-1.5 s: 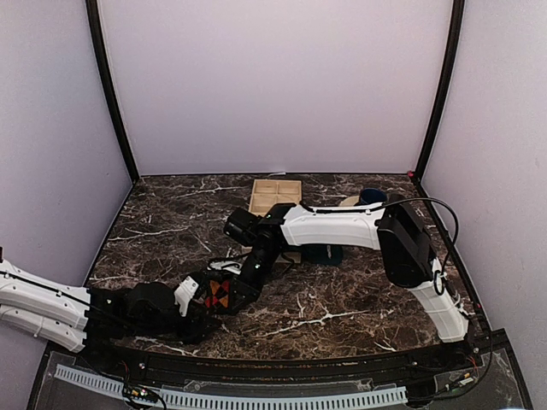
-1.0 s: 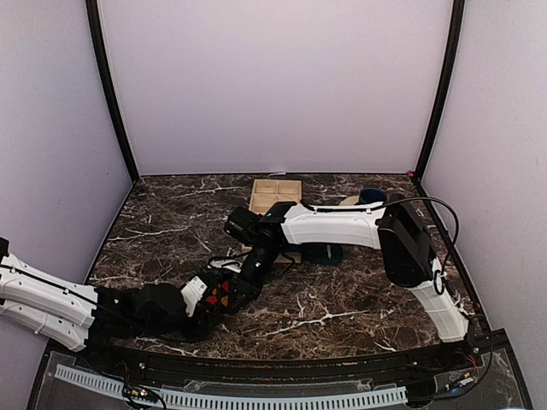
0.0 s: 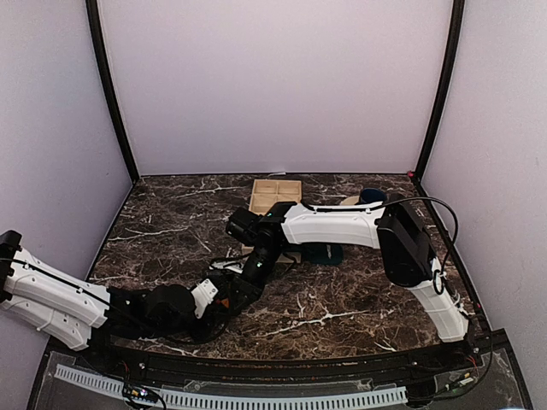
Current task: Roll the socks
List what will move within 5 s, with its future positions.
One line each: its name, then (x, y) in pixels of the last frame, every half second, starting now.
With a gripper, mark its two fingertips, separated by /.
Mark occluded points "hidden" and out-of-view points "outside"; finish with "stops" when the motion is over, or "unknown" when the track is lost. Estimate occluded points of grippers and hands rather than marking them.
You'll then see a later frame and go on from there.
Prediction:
robot's left gripper: (217, 304)/(228, 316) (224, 309)/(228, 314) (228, 312)/(229, 313) (229, 312)/(229, 313) (230, 314)/(230, 315) (226, 315)/(226, 315) (226, 314)/(226, 314) (222, 315)/(223, 316) stops
robot's right gripper: (233, 312)/(233, 312) (234, 312)/(234, 312) (235, 311)/(235, 311) (241, 311)/(244, 308) (243, 297)/(246, 294) (251, 291)/(255, 287) (255, 299)/(259, 293) (245, 312)/(248, 302) (238, 329)/(240, 315) (230, 331)/(229, 317) (226, 328)/(225, 314)

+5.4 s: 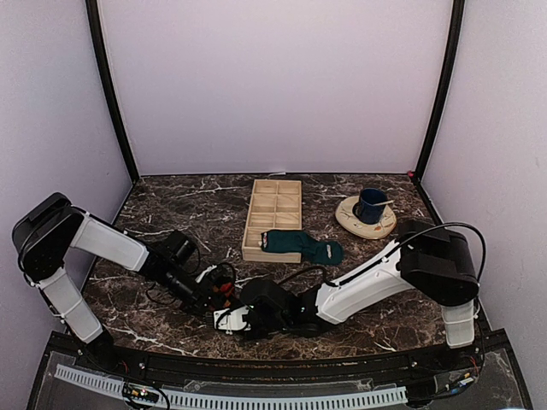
black, red and orange argyle sock: (221, 296) (221, 296) (221, 296) (219, 297) (217, 301) (219, 309) (224, 318) (227, 317) stops
robot's left gripper: (225, 316)/(225, 316) (224, 314)/(224, 314) (224, 314)/(225, 314) (216, 312)/(223, 310) (205, 293)/(215, 291) (192, 286)/(202, 284) (181, 288)/(191, 286) (191, 298)/(198, 300) (206, 316)/(208, 318) (231, 334)/(233, 338) (228, 331)/(233, 340)
robot's right gripper: (229, 322)/(228, 309) (232, 321)/(231, 308) (231, 318)/(230, 311) (231, 316)/(230, 314) (226, 316)/(225, 314) (229, 325)/(229, 323) (239, 335)/(239, 334) (242, 333)/(242, 332) (241, 331)/(242, 330) stops

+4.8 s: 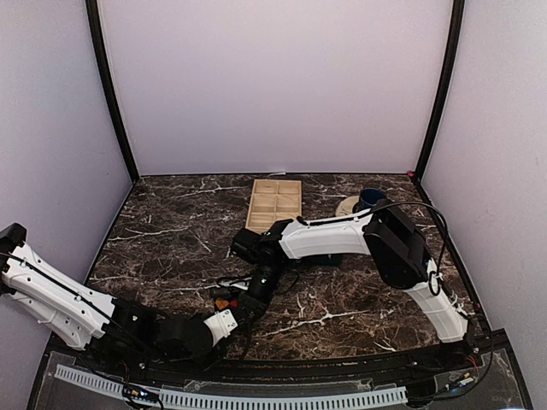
black, red and orange argyle sock: (228, 315) (228, 315) (228, 315) (229, 314) (230, 314) (231, 313) (234, 314) (238, 316) (244, 318) (249, 321) (254, 324)
robot's left gripper: (233, 335)/(235, 339) (228, 331)/(234, 343) (228, 333)/(234, 343) (227, 329)/(232, 338) (227, 326)/(233, 335) (227, 322)/(233, 332) (229, 323)/(236, 335) (233, 323)/(239, 333) (243, 327)/(245, 329) (250, 334)/(251, 336) (252, 341)/(253, 342)
robot's right gripper: (241, 329)/(242, 328) (241, 328)/(242, 327) (241, 328)/(242, 327) (242, 328)/(242, 328) (242, 327)/(243, 327) (242, 327)/(243, 327) (251, 329)/(251, 328) (252, 329)/(252, 329) (256, 327)/(257, 327) (259, 326)/(262, 325) (259, 320)/(262, 317)

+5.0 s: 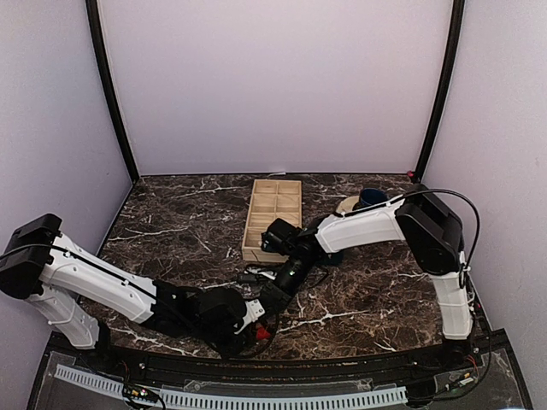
robot's left gripper: (252, 341)/(253, 342) (251, 339)/(252, 340) (252, 341)/(253, 342) (247, 341)/(248, 341) (248, 343)/(249, 344) (248, 344)/(249, 344) (248, 344)/(249, 344) (242, 330)/(247, 332) (231, 305)/(239, 308) (225, 295)/(233, 300) (230, 310)/(237, 317)
robot's right gripper: (259, 319)/(262, 316) (264, 313)/(267, 307) (267, 307)/(270, 300) (263, 316)/(265, 304) (260, 335)/(260, 319) (263, 345)/(263, 329) (263, 341)/(263, 333) (262, 338)/(262, 335) (259, 330)/(260, 328) (254, 323)/(255, 321) (258, 328)/(259, 327)

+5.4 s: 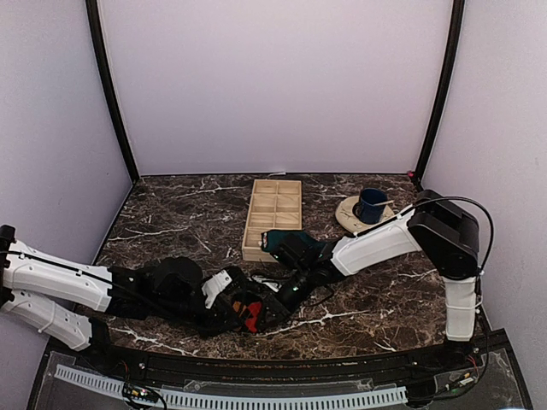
robot's left gripper: (237, 315)/(242, 324) (244, 328)/(249, 340) (237, 316)/(244, 331) (237, 320)/(243, 336) (241, 325)/(245, 335) (244, 333)/(245, 336) (243, 329)/(244, 331) (243, 329)/(244, 331) (244, 330)/(246, 331) (246, 332)/(247, 333) (248, 336)/(249, 336)
robot's right gripper: (257, 327)/(258, 326) (257, 327)/(258, 326) (257, 327)/(258, 327) (259, 327)/(259, 327) (259, 329)/(260, 328) (260, 329)/(261, 329) (258, 328)/(262, 327) (267, 323)/(272, 321) (276, 314)/(280, 309) (271, 329)/(275, 316) (259, 338)/(261, 319)

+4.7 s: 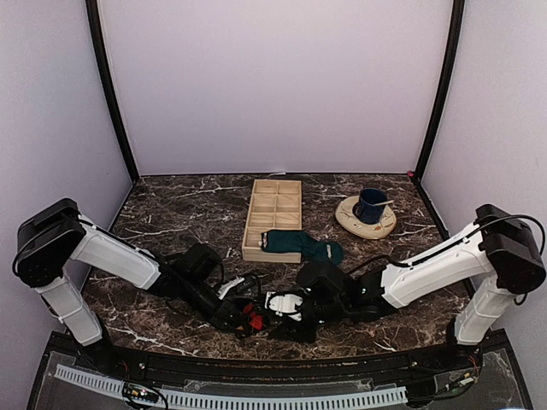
robot's left gripper: (246, 332)/(247, 333) (248, 337)/(249, 337) (249, 339)/(249, 339) (240, 325)/(246, 327) (226, 305)/(236, 308) (211, 290)/(223, 295) (210, 298)/(220, 304) (223, 316)/(234, 330) (232, 319)/(242, 335) (232, 321)/(241, 337) (237, 329)/(241, 336)
robot's right gripper: (269, 337)/(272, 320) (259, 337)/(260, 318) (262, 336)/(262, 325) (261, 333)/(261, 329) (254, 331)/(255, 328) (252, 332)/(252, 329) (251, 331)/(252, 329) (250, 328)/(251, 326) (252, 329)/(253, 328) (254, 332)/(255, 330) (255, 333)/(256, 331)

